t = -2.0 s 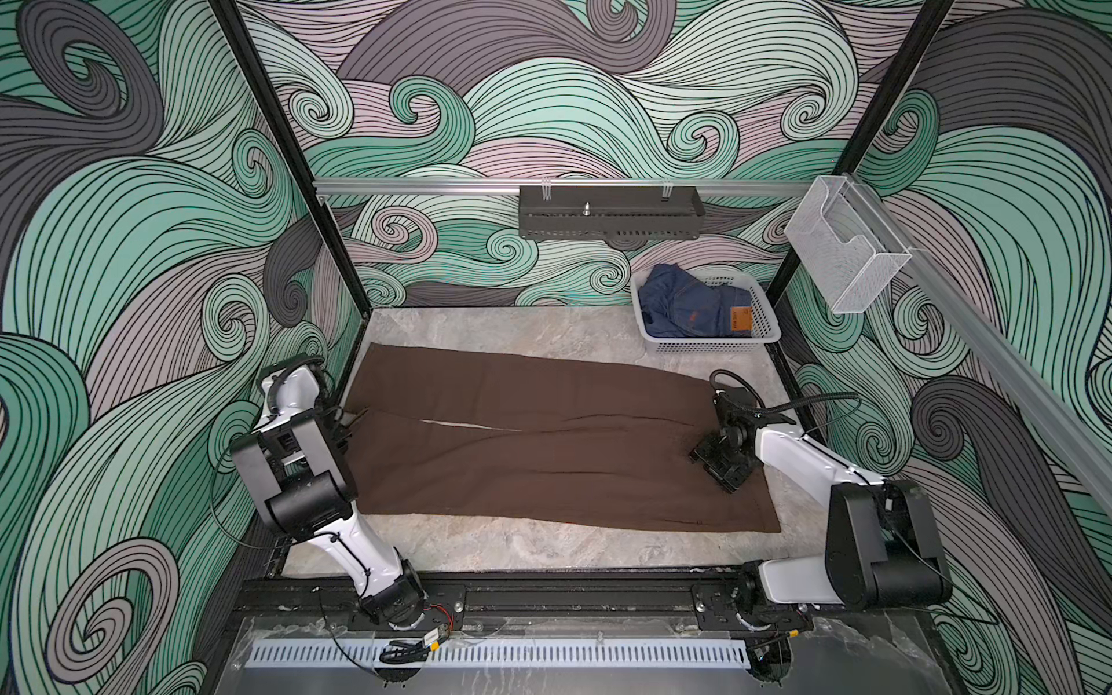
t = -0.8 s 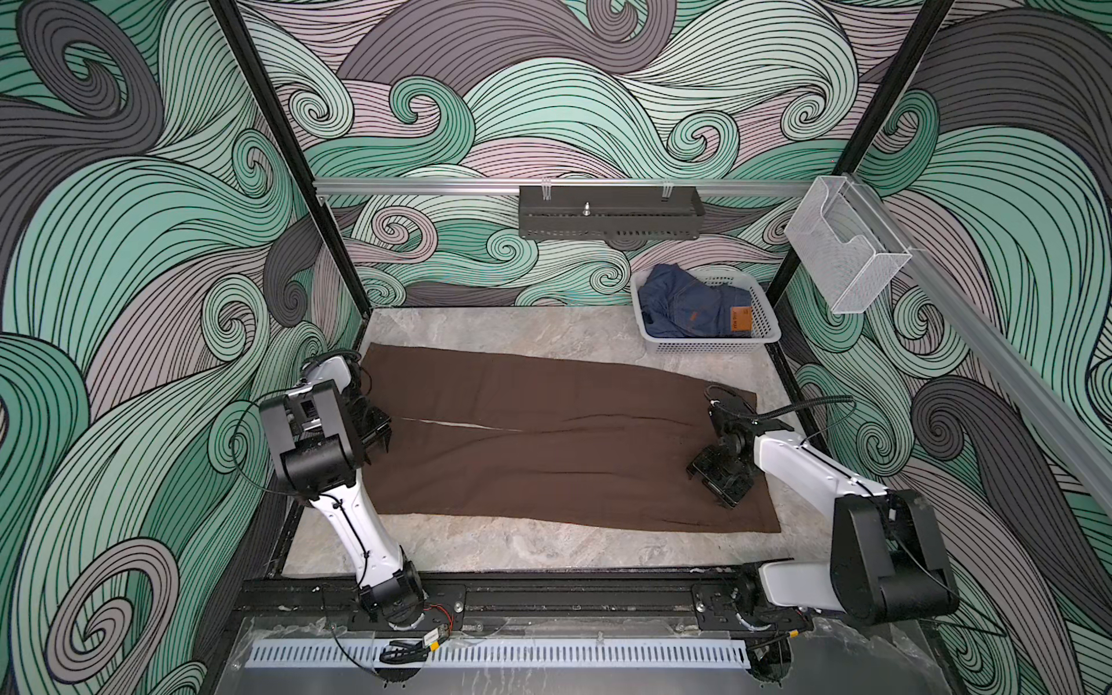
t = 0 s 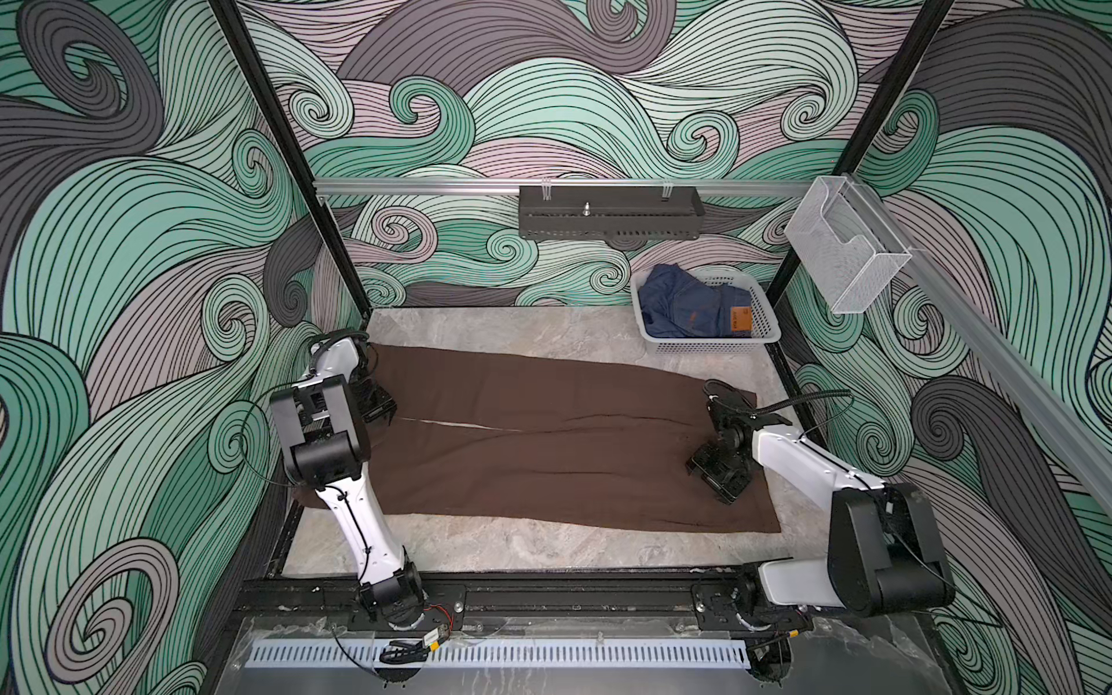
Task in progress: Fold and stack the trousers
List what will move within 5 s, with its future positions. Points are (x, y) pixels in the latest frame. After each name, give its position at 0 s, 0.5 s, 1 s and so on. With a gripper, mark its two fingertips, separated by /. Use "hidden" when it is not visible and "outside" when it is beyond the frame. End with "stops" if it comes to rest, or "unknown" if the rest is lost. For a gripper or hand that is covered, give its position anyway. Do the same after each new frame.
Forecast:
brown trousers: (544, 440) (544, 440) (544, 440) (544, 442) (544, 447) (544, 448) (544, 453) (544, 459) stops
left gripper: (379, 429)/(394, 410) (378, 421)/(391, 404) (353, 384)/(364, 369) (352, 404)/(364, 387) (373, 468)/(389, 447) (376, 473)/(394, 448) (376, 453)/(396, 427) (375, 435)/(395, 408) (375, 416)/(397, 388) (391, 407)/(413, 382) (392, 419)/(412, 396)
right gripper: (686, 466)/(723, 502) (685, 458)/(721, 495) (687, 457)/(722, 492) (692, 467)/(727, 503) (699, 483)/(734, 521) (705, 472)/(740, 509) (707, 450)/(740, 486) (709, 436)/(743, 471) (710, 420)/(744, 455) (702, 403)/(727, 433) (698, 396)/(719, 424)

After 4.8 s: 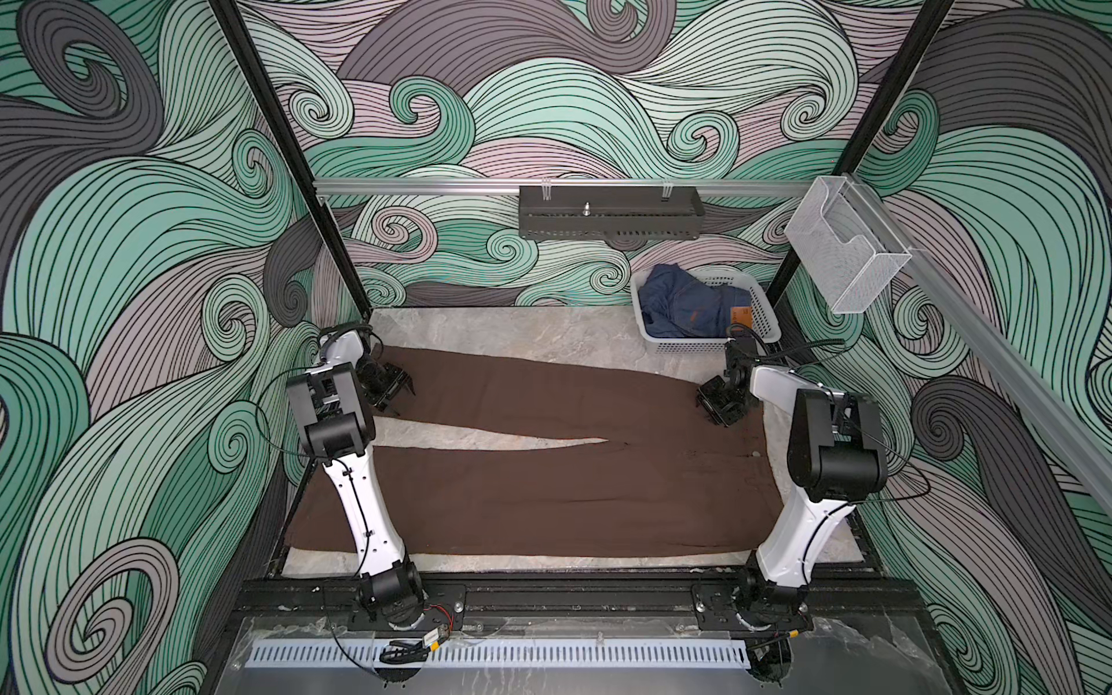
left gripper: (394, 415)/(415, 391) (387, 426)/(407, 403) (377, 393)/(398, 367) (391, 455)/(412, 420) (398, 476)/(422, 445) (400, 488)/(422, 457) (394, 447)/(417, 419) (389, 406)/(412, 380) (393, 375)/(414, 353) (394, 366)/(413, 348) (398, 365)/(417, 348)
right gripper: (698, 398)/(719, 426) (697, 393)/(718, 420) (711, 387)/(735, 422) (716, 431)/(744, 466) (707, 443)/(735, 478) (709, 443)/(735, 478) (721, 420)/(743, 452) (732, 396)/(751, 427) (742, 379)/(754, 407) (756, 387)/(765, 412) (757, 393)/(764, 416)

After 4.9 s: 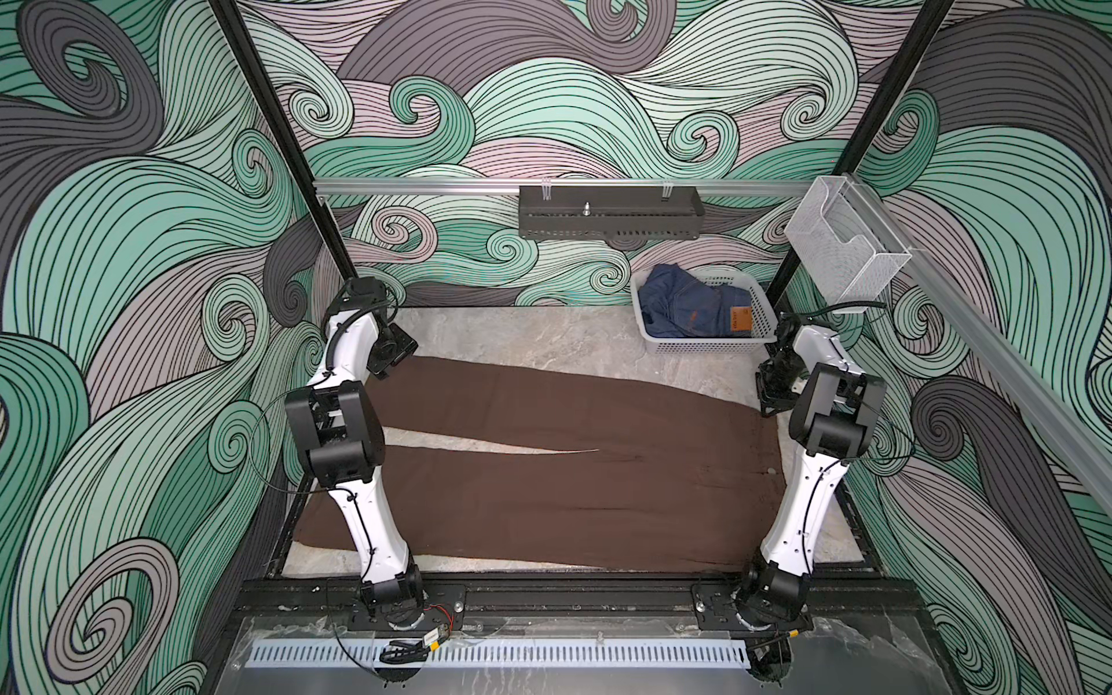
left gripper: (398, 365)/(417, 348) (398, 365)/(417, 348) (398, 365)/(417, 348) (398, 365)/(417, 348) (398, 365)/(417, 348) (395, 364)/(414, 347) (380, 362)/(399, 342) (366, 359)/(384, 337) (372, 359)/(389, 336) (379, 358)/(394, 335) (370, 367)/(387, 346)
right gripper: (758, 393)/(765, 415) (756, 395)/(763, 419) (754, 398)/(761, 422) (761, 394)/(768, 420) (759, 395)/(765, 418) (757, 399)/(761, 415) (749, 398)/(752, 406) (739, 392)/(743, 398) (741, 393)/(745, 400) (744, 394)/(747, 401) (751, 396)/(754, 403)

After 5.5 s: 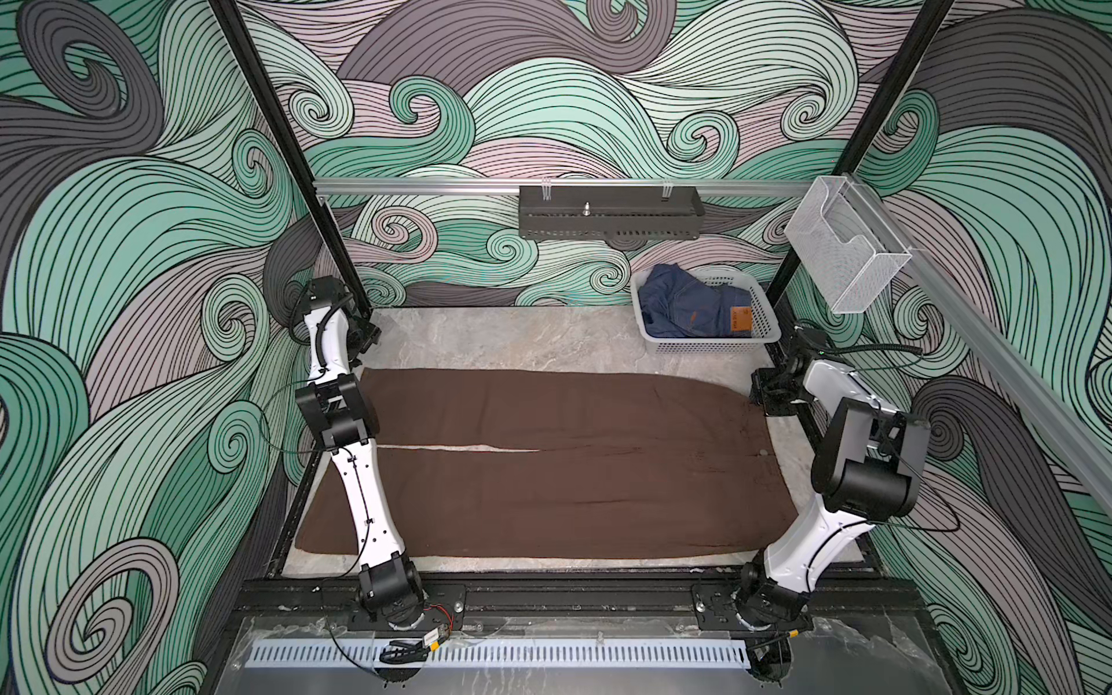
brown trousers: (547, 467) (547, 467) (547, 467) (548, 466) (549, 461) (551, 444) (557, 432) (559, 436) (557, 449) (556, 467) (559, 474)
left gripper: (361, 363)/(379, 339) (367, 368)/(384, 349) (368, 372)/(377, 362) (365, 368)/(370, 362) (361, 351)/(367, 346) (361, 331)/(366, 326) (357, 315)/(362, 310) (348, 335)/(351, 330) (335, 372)/(336, 367) (322, 417)/(324, 412) (318, 438)/(320, 433)
right gripper: (751, 396)/(754, 403) (751, 398)/(754, 405) (752, 399)/(755, 406) (752, 402)/(756, 409) (751, 397)/(755, 404) (757, 356)/(761, 363) (751, 335)/(755, 342) (766, 353)/(768, 360) (785, 382)/(787, 389) (803, 412)/(805, 419) (811, 426)/(813, 433)

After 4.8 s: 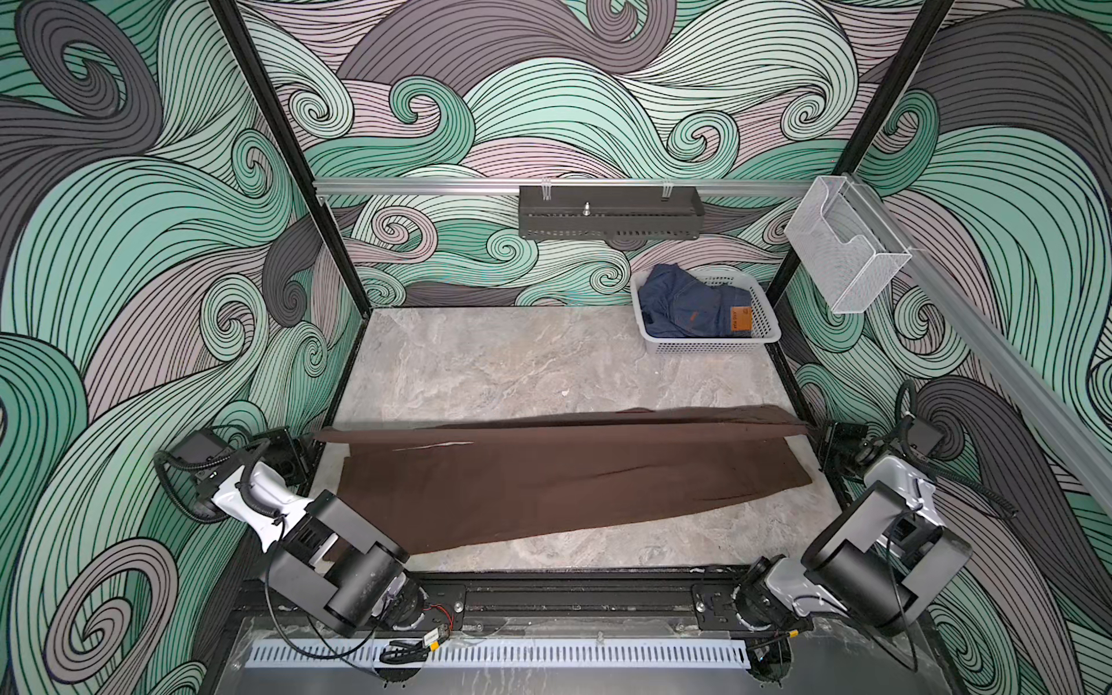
brown trousers: (559, 474) (559, 474) (556, 457) (562, 468) (570, 480) (571, 480) (572, 480) (572, 480) (572, 480) (570, 469) (564, 435)
left gripper: (320, 438)/(321, 433) (316, 438)/(318, 433) (301, 398)/(302, 393) (308, 435)/(309, 430) (318, 480)/(320, 474) (322, 504)/(324, 499) (323, 521)/(326, 507) (336, 505)/(339, 476) (360, 503)/(364, 462) (373, 496)/(381, 453) (378, 452)/(387, 415)
right gripper: (811, 426)/(813, 433) (811, 426)/(813, 433) (815, 389)/(817, 396) (819, 417)/(821, 424) (822, 449)/(823, 456) (821, 466)/(822, 474) (819, 463)/(822, 491) (796, 429)/(805, 477) (755, 427)/(773, 482) (734, 434)/(752, 486) (721, 413)/(735, 460)

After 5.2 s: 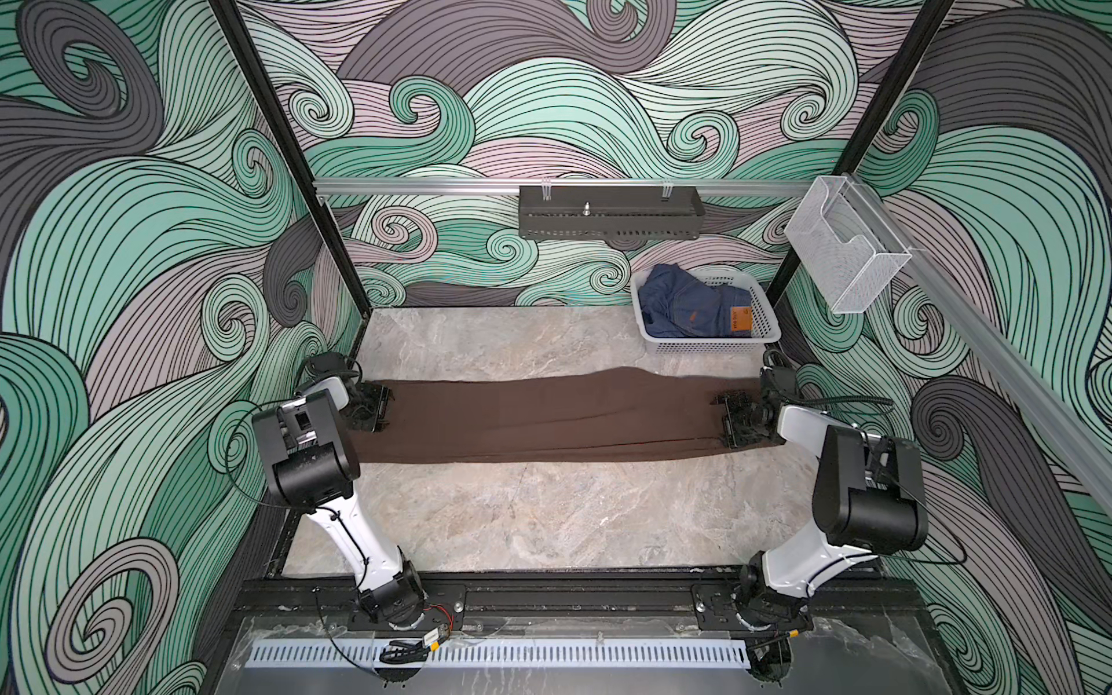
brown trousers: (561, 417) (560, 414) (559, 412) (568, 415) (579, 420) (579, 420) (579, 420) (580, 420) (584, 421) stops
left gripper: (381, 429)/(389, 394) (370, 416)/(383, 382) (363, 412)/(381, 379) (343, 436)/(360, 402) (335, 429)/(353, 396) (357, 409)/(374, 385) (380, 391)/(397, 375) (415, 382)/(425, 374) (455, 400)/(465, 392) (453, 417)/(472, 404) (452, 431)/(478, 414)
right gripper: (714, 401)/(726, 447) (688, 388)/(713, 428) (643, 387)/(679, 419) (659, 402)/(695, 435) (672, 414)/(709, 448) stops

